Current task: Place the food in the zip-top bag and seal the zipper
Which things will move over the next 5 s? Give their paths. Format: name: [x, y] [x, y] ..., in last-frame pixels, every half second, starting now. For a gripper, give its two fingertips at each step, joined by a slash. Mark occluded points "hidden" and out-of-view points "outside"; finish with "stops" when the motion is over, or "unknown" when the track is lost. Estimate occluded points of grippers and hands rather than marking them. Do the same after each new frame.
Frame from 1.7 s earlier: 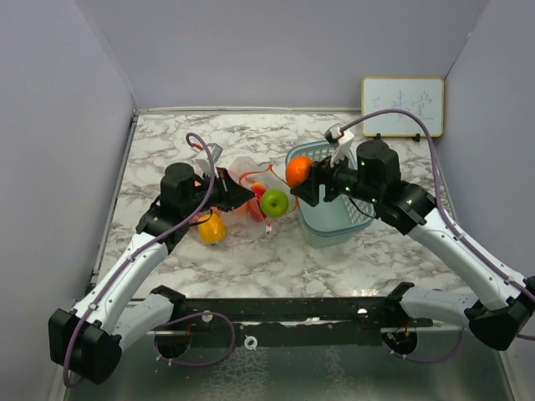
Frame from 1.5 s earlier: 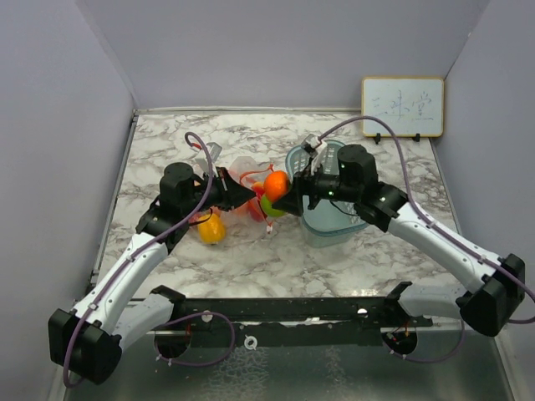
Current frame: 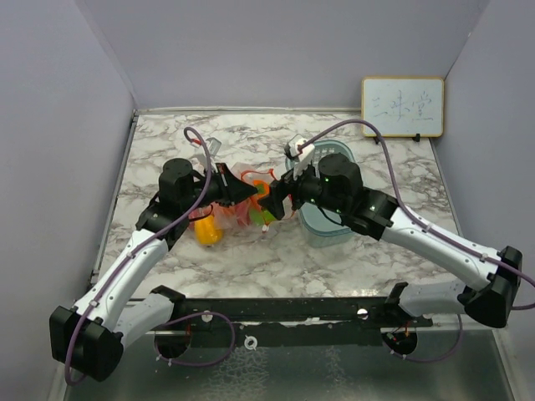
orange fruit: [260, 190] [256, 190] [252, 189] [255, 191] [249, 184] [247, 180] [247, 178] [249, 184] [261, 207] [273, 225] [274, 234]
green apple: [262, 212] [263, 210] [265, 208] [272, 204] [267, 196] [264, 192] [263, 189] [255, 197] [251, 212] [254, 222] [251, 228]
red-orange mango: [245, 210] [243, 210] [250, 203] [273, 188] [269, 180] [267, 176] [267, 174] [265, 194] [260, 228] [257, 245] [252, 254]
clear zip-top bag with orange zipper: [252, 200] [252, 197] [254, 192] [263, 186] [259, 180] [258, 176] [260, 174] [258, 182] [261, 204] [265, 222] [263, 232]
robot's left gripper: [256, 188]/[256, 188] [250, 175]/[250, 175] [249, 183]/[249, 183] [230, 192]/[252, 200] [234, 203]/[250, 211] [255, 203]/[265, 207] [263, 201]/[268, 203] [250, 189]/[250, 189] [248, 217]/[249, 217] [245, 221]/[245, 222] [242, 221]/[242, 221]
robot's right gripper: [258, 200]/[281, 177] [272, 203]/[294, 187] [276, 188]/[277, 187] [274, 171]/[276, 171] [266, 154]/[268, 155] [262, 153]/[264, 153] [260, 153]/[261, 153] [272, 156]/[274, 157] [270, 188]/[280, 165] [264, 225]/[255, 202] [257, 234]/[246, 207]

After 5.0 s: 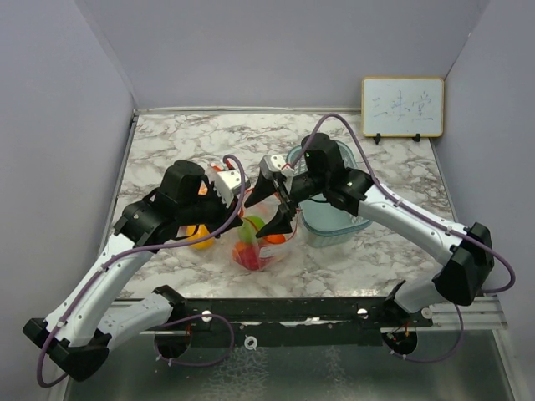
orange fruit: [274, 235] [273, 239] [276, 243] [259, 234] [236, 227] [231, 237] [225, 230] [225, 236] stops
green apple: [251, 229] [251, 230] [258, 231] [259, 226] [256, 222] [254, 225] [248, 216] [248, 221] [252, 226] [252, 225] [249, 223]
red-orange mango: [252, 255] [251, 255] [249, 251] [247, 245] [247, 246] [247, 252] [244, 243] [247, 248] [251, 253] [251, 251] [247, 250]
robot's left gripper: [242, 221]/[242, 221] [240, 222]/[241, 223] [237, 218]/[237, 219] [234, 207]/[239, 213] [208, 192]/[233, 222] [235, 196]/[245, 213] [240, 201]/[240, 201] [243, 212]/[243, 212] stops
robot's right gripper: [256, 234]/[245, 206] [241, 225]/[232, 198] [249, 235]/[245, 213] [246, 211]/[247, 209] [250, 211]/[250, 210] [250, 216]/[250, 214] [252, 214]/[253, 199] [245, 213]/[240, 186] [240, 215]/[234, 200] [237, 213]/[233, 203] [234, 212]/[232, 208]

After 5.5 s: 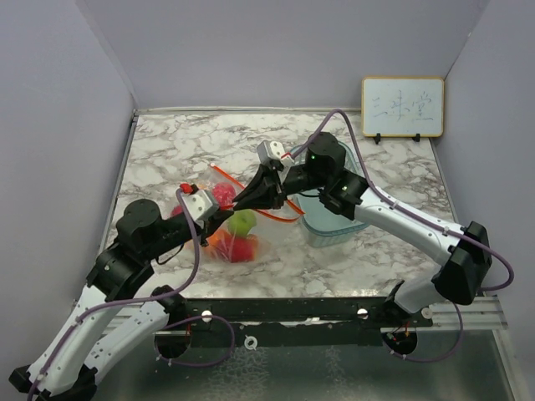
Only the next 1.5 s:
orange fruit: [217, 241] [204, 232] [199, 228] [194, 224]
green apple: [241, 221] [233, 219] [231, 218] [241, 206]
red-orange mango: [238, 249] [214, 245] [204, 236] [216, 221]
clear zip-top bag with orange zipper: [247, 233] [225, 228] [218, 216] [224, 203]
robot's left gripper: [232, 209]/[232, 209] [211, 206]/[211, 206] [183, 192]/[183, 192] [214, 166]/[214, 166]
robot's right gripper: [234, 204]/[233, 201] [245, 195]/[245, 193] [266, 187]/[266, 185] [267, 177]/[282, 154]

